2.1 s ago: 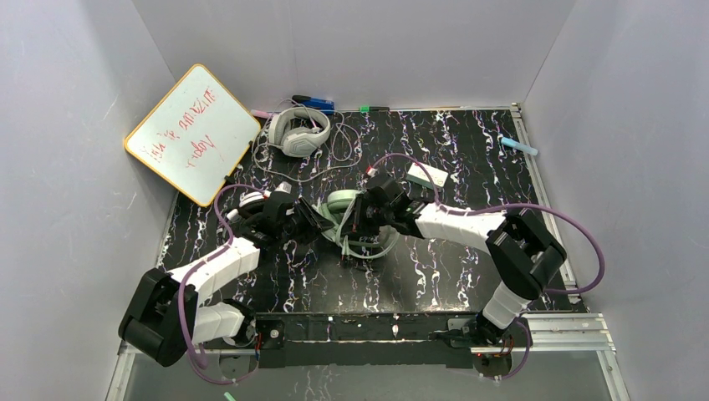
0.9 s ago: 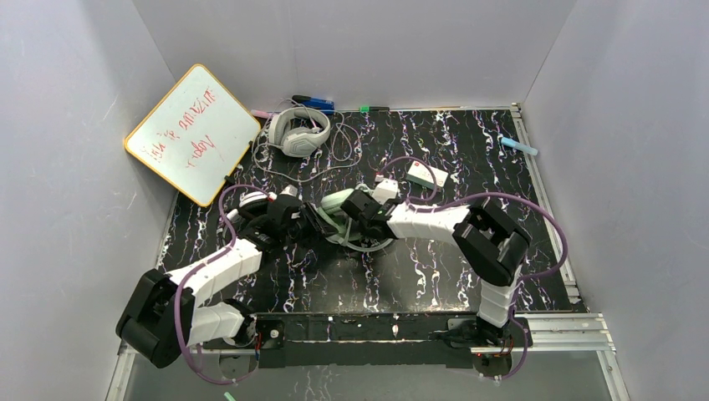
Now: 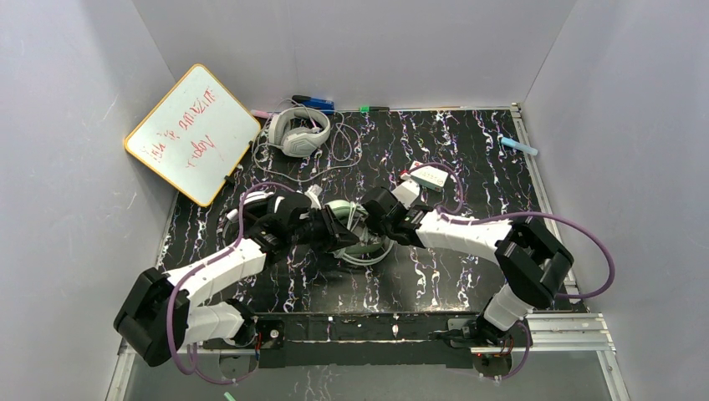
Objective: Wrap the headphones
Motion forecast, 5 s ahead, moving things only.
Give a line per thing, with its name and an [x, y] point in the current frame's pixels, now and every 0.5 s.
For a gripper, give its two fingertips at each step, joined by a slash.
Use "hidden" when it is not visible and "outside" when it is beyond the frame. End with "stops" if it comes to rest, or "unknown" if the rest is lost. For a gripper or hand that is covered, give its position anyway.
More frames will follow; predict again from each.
mint green headphones: [359, 230] [356, 231] [352, 231] [350, 232] [348, 232] [351, 234] [383, 218] [418, 198] [439, 187] stops
white headphones with grey cable: [299, 132] [299, 132] [299, 132] [299, 132] [299, 132] [299, 132] [299, 132] [299, 132] [301, 133] [312, 137] [335, 156]
small white box: [427, 176] [427, 176] [427, 176] [427, 176] [427, 176] [427, 176] [427, 175] [435, 167] [445, 156] stops
robot's left gripper: [356, 241]/[359, 239] [326, 225]/[353, 215] [305, 228]/[336, 219] [304, 237]/[334, 228] [293, 229]/[325, 221] [226, 185]/[263, 171] [232, 153]/[266, 139] [255, 140]/[285, 130] [265, 133]/[293, 128] [284, 138]/[292, 137] [316, 152]/[326, 152]
robot's right gripper: [370, 217]/[370, 217] [362, 219]/[362, 219] [362, 226]/[362, 226] [359, 231]/[367, 234] [348, 236]/[365, 235] [303, 237]/[303, 237] [316, 230]/[316, 230] [393, 203]/[393, 203] [378, 187]/[401, 185] [378, 189]/[401, 186] [383, 192]/[406, 190]

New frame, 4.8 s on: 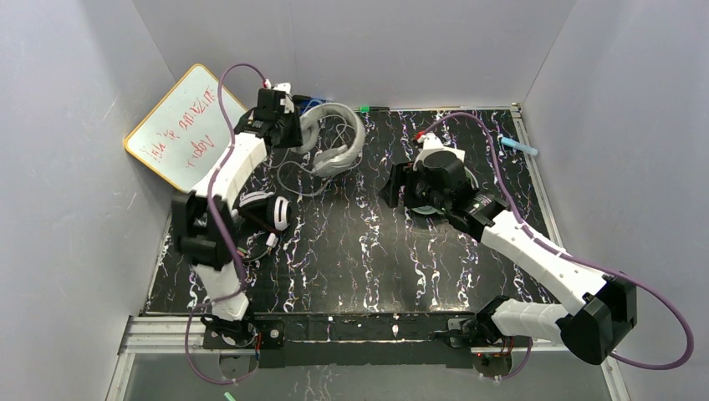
white headphones with grey cable: [330, 140] [342, 180] [354, 221] [362, 252] [364, 267] [369, 270] [364, 264] [325, 166] [327, 170] [353, 207] [355, 212]
robot's left gripper: [293, 142]/[302, 141] [304, 178]/[314, 177] [313, 230]/[321, 233] [325, 239]/[333, 245] [329, 245]/[337, 252] [334, 248]/[341, 255] [326, 247]/[335, 253] [278, 175]/[290, 177] [269, 173]/[282, 174] [305, 195]/[316, 200] [311, 198]/[321, 204]
robot's right gripper: [381, 192]/[404, 189] [390, 190]/[414, 186] [390, 211]/[409, 205] [362, 221]/[374, 217] [356, 222]/[368, 220] [353, 233]/[354, 233] [393, 168]/[393, 168] [457, 147]/[457, 147] [382, 212]/[404, 205] [373, 187]/[400, 180] [380, 203]/[393, 201]

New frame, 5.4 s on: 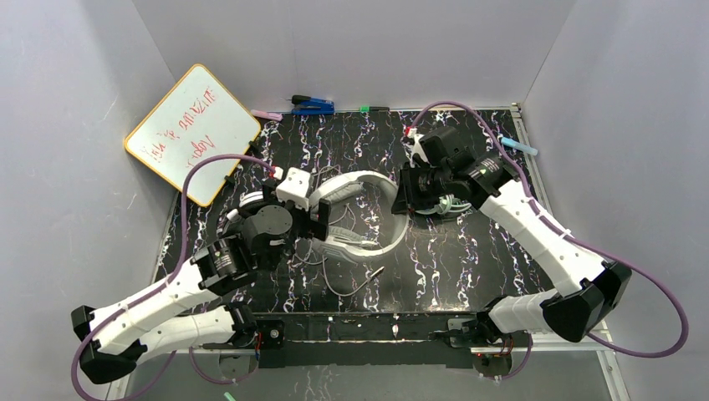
white headphones with grey cable: [358, 217] [375, 197] [387, 184] [390, 181] [394, 178] [394, 177] [392, 177] [385, 192] [378, 211] [369, 234] [350, 273]
robot's left gripper: [295, 194]/[329, 205] [278, 206]/[313, 217] [287, 230]/[320, 238] [316, 227]/[344, 245] [318, 210]/[347, 229] [324, 195]/[349, 212] [340, 188]/[341, 189] [335, 187]/[336, 188] [318, 187]/[319, 188] [326, 201]/[327, 202] [330, 212]/[331, 213]
robot's right gripper: [394, 209]/[398, 208] [418, 200]/[422, 200] [438, 170]/[443, 169] [444, 168]/[449, 168] [440, 170]/[444, 170] [437, 172]/[441, 171] [435, 172]/[439, 172] [404, 184]/[407, 184] [389, 218]/[390, 216] [390, 205]/[392, 203] [359, 219]/[360, 217]

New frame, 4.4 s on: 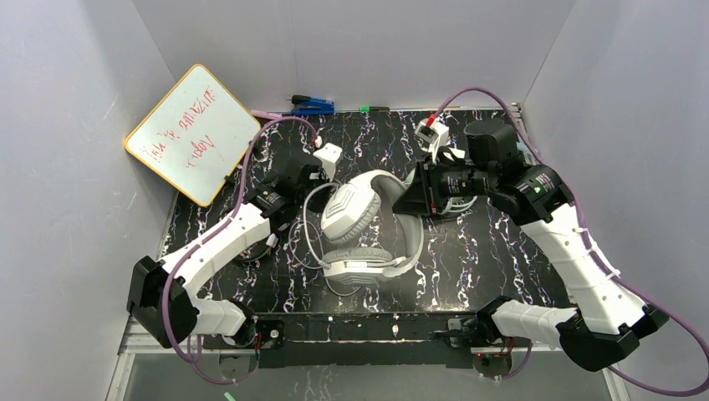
white headphones with grey cable: [371, 228] [353, 267] [343, 297] [355, 271] [371, 227] [387, 193] [398, 163] [392, 140] [396, 121] [401, 103] [393, 125]
robot's left gripper: [326, 196]/[328, 197] [330, 212]/[331, 213] [327, 175]/[328, 176] [331, 164]/[333, 165] [343, 174]/[344, 175] [347, 187]/[348, 188] [359, 230]/[360, 230] [359, 244]/[360, 244] [362, 241]/[363, 242] [364, 232]/[369, 235] [365, 229]/[367, 230]
robot's right gripper: [391, 207]/[393, 205] [364, 212]/[366, 210] [369, 272]/[372, 269] [389, 251]/[393, 249] [403, 225]/[407, 225] [423, 211]/[427, 212] [425, 184]/[428, 186] [411, 170]/[414, 173] [412, 154]/[414, 158] [413, 144]/[414, 148] [418, 129]/[418, 133]

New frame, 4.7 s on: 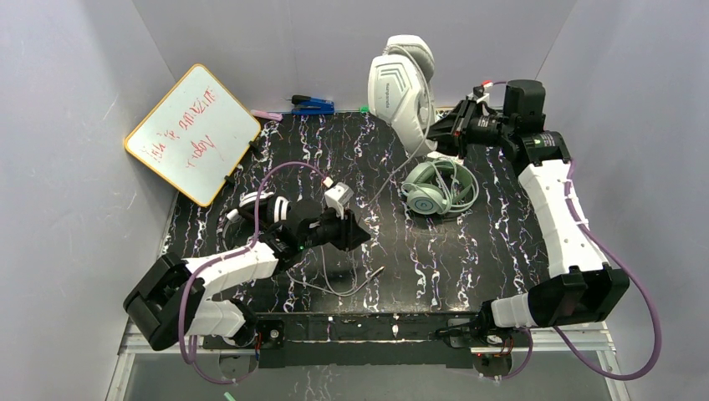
white headphones with grey cable: [403, 94] [384, 151] [365, 207] [371, 225] [374, 194] [371, 225] [372, 231] [373, 231] [373, 202] [362, 162] [352, 130]
robot's left gripper: [364, 231]/[370, 234] [358, 223]/[359, 223] [346, 195]/[347, 195] [341, 182]/[342, 183] [336, 205]/[337, 205] [333, 185]/[334, 185] [330, 166]/[331, 166] [332, 168]/[333, 168] [344, 176]/[345, 176] [356, 207]/[363, 206] [330, 222]/[347, 228]
robot's right gripper: [415, 135]/[416, 139] [419, 133]/[419, 136] [378, 196]/[379, 195] [405, 213]/[408, 212] [411, 179]/[415, 177] [397, 205]/[400, 203] [395, 227]/[398, 225] [412, 217]/[415, 215] [410, 194]/[414, 193] [396, 169]/[400, 169] [390, 139]/[394, 140]

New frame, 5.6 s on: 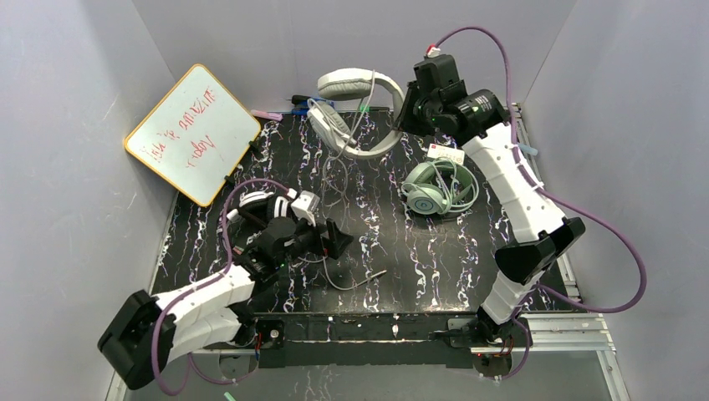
white headphones with grey cable: [356, 114] [371, 101] [378, 131] [376, 204] [373, 277] [371, 286] [373, 258] [370, 199] [369, 140] [392, 125] [407, 120]
robot's left gripper: [327, 226]/[352, 235] [347, 230]/[348, 230] [325, 178]/[326, 178] [306, 118]/[307, 117] [282, 98]/[283, 97] [258, 61]/[258, 61] [251, 52]/[252, 51] [237, 19]/[238, 18] [259, 31]/[259, 30] [330, 61]/[330, 61] [408, 151]/[409, 151]
robot's right gripper: [396, 125]/[400, 126] [420, 103]/[424, 105] [420, 143]/[424, 144] [391, 239]/[394, 238] [400, 274]/[403, 271] [406, 268]/[409, 266] [411, 246]/[414, 245] [401, 193]/[404, 192] [408, 145]/[411, 145] [425, 144]/[429, 145] [444, 139]/[447, 140]

